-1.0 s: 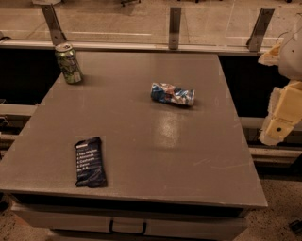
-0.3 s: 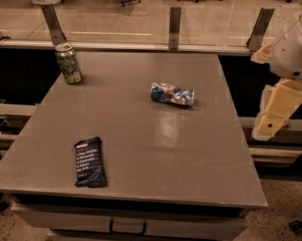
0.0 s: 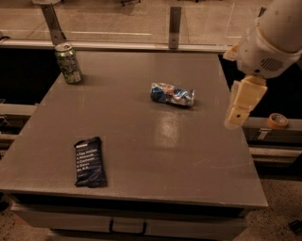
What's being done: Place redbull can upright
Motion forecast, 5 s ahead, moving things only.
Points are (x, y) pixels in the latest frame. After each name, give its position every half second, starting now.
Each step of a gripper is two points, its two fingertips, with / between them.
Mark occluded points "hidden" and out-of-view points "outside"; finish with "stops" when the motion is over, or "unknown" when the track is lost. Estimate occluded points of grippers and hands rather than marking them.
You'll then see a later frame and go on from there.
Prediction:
dented blue and silver Red Bull can: (173, 95) (173, 95) (173, 95) (173, 95) (173, 95) (173, 95) (173, 95) (174, 92) (175, 84) (181, 67) (187, 57)
robot gripper with yellow fingers: (231, 125)/(225, 56) (212, 119)/(207, 56) (203, 117)/(200, 57) (185, 112)/(188, 60) (170, 113)/(176, 65) (161, 114)/(169, 71) (159, 107)/(166, 78) (161, 99)/(166, 80) (163, 91)/(168, 73) (169, 72)/(172, 54) (176, 59)/(178, 43)

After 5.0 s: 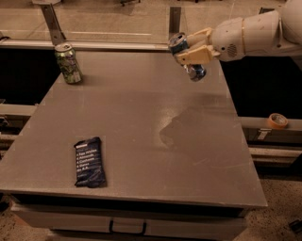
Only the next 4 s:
dented blue and silver Red Bull can: (187, 57) (183, 64) (180, 72) (177, 80) (176, 84) (179, 84) stops
robot gripper with yellow fingers: (176, 59)/(178, 43) (175, 66)/(178, 50) (172, 75)/(176, 60) (171, 83)/(175, 67) (170, 87)/(174, 71) (172, 95)/(172, 67) (179, 103)/(176, 61) (192, 102)/(192, 55) (218, 92)/(226, 42)

